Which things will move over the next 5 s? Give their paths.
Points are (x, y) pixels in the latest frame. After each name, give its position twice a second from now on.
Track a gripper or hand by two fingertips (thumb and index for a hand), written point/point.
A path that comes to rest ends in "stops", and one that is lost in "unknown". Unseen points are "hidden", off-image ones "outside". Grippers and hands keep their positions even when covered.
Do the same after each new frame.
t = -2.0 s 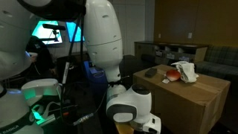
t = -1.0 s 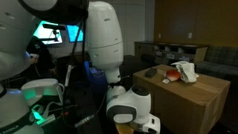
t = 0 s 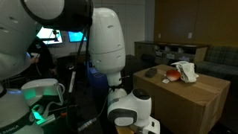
dark grey eraser block: hidden hidden hidden hidden hidden (175, 96) (184, 92) (189, 90) (191, 89) (192, 88) (190, 89)
human hand on the left: (37, 55)/(39, 57) (37, 50)/(39, 52) (36, 45)/(39, 47) (39, 41)/(42, 43) (46, 36)/(49, 38) (53, 34)/(56, 36) (55, 35)/(58, 37) (58, 35)/(61, 37) (58, 35)/(61, 37) (58, 37)/(61, 39) (54, 39)/(57, 41)
gripper: outside outside outside outside/(144, 127) (171, 117)/(160, 110) (184, 101)/(172, 97) (194, 97)/(181, 94) (198, 95)/(185, 92) (201, 93)/(188, 90) stops

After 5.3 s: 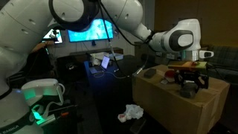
dark grey eraser block: (189, 90) (184, 91) stops
human hand on the left: (51, 41)/(54, 42) (46, 39)/(50, 40) (51, 30)/(54, 32) (52, 32)/(55, 33) (53, 33)/(56, 35) (54, 34)/(57, 36) (55, 35)/(58, 37) (55, 36)/(59, 38) (56, 36)/(59, 37) (56, 35)/(59, 37) (53, 32)/(56, 33)
gripper: (197, 94)/(185, 92) (192, 95)/(180, 93) (194, 90)/(174, 86) (187, 75)/(169, 73) (171, 68)/(156, 67) (166, 67)/(154, 66) (169, 70)/(156, 69) (171, 73)/(158, 72) (173, 74)/(160, 73) (173, 77)/(167, 77) (170, 76)/(168, 76)

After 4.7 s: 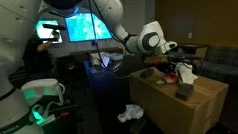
red and white plush fruit: (171, 77) (169, 76) (160, 69) (155, 69) (154, 78) (147, 95) (143, 112) (144, 127) hidden hidden hidden
white cloth: (185, 73) (184, 73) (181, 74) (180, 75) stops
human hand on the left: (56, 35)/(59, 37) (52, 30)/(55, 32) (49, 25)/(53, 26) (45, 25)/(48, 27) (28, 35)/(31, 37) (23, 42)/(26, 44) (29, 45)/(32, 48) (36, 48)/(39, 50) (35, 51)/(38, 53) (35, 50)/(38, 52) (36, 47)/(39, 49)
gripper: (172, 77)/(168, 77) (169, 75)/(166, 75) (160, 68)/(158, 67) (155, 67)/(153, 67) (156, 76)/(153, 76) (150, 92)/(147, 91) (142, 111)/(140, 109) (146, 127)/(144, 125) outside outside outside/(142, 133)

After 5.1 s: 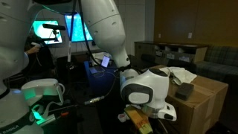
dark grey eraser block: hidden (138, 125) hidden hidden hidden hidden hidden hidden hidden hidden (148, 126)
human hand on the left: (36, 46)/(39, 48) (38, 48)/(41, 51) (40, 52)/(42, 54) (41, 54)/(44, 57) (42, 56)/(44, 58) (42, 56)/(45, 59) (42, 57)/(45, 59) (41, 54)/(44, 56) (39, 49)/(42, 51) (37, 44)/(40, 46) (35, 38)/(38, 40)
gripper: outside/(141, 132) (147, 133)/(135, 120) (141, 127)/(130, 116) (140, 130)/(130, 119) (141, 133)/(130, 123) outside/(134, 125) outside/(135, 128) outside/(138, 131) outside/(134, 130) (141, 133)/(133, 127) (148, 132)/(138, 125)

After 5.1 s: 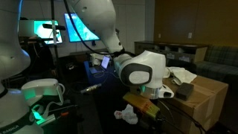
dark grey eraser block: (148, 126) (154, 106) (159, 91) (160, 86) (162, 84) (163, 81) (165, 80) stops
human hand on the left: (34, 36)/(37, 38) (39, 33)/(42, 34) (45, 30)/(48, 32) (48, 32)/(51, 33) (51, 34)/(54, 36) (53, 36)/(56, 38) (53, 35)/(56, 36) (52, 32)/(55, 34) (53, 33)/(56, 35) (56, 35)/(59, 37) (57, 36)/(60, 38)
gripper: (150, 130)/(140, 123) (161, 116)/(149, 110) (166, 99)/(154, 96) (170, 87)/(159, 86) (169, 86)/(158, 85) (169, 86)/(159, 85) (172, 85)/(162, 84) (177, 81)/(161, 80) (169, 73)/(155, 72) (156, 71)/(144, 69) (153, 73)/(141, 71)

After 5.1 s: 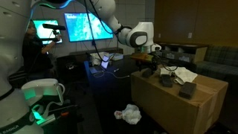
dark grey eraser block: (148, 73) (148, 73) (148, 73) (148, 73) (146, 71) (142, 69) (138, 77) (131, 93) (132, 110) (134, 125) hidden
human hand on the left: (58, 36)/(61, 38) (58, 37)/(61, 39) (59, 38)/(62, 39) (57, 36)/(60, 38) (51, 32)/(55, 34) (43, 29)/(47, 32) (38, 35)/(41, 36) (40, 44)/(43, 46) (42, 49)/(44, 52) (43, 53)/(46, 56) (44, 52)/(46, 55)
gripper: (152, 74)/(141, 72) (152, 76)/(141, 73) (152, 76)/(141, 73) (152, 77)/(145, 75) (150, 76)/(143, 74) (146, 73)/(138, 71) (142, 81)/(133, 78) (133, 100)/(125, 94) (136, 118)/(128, 112) (139, 127)/(131, 121) (136, 131)/(130, 124)

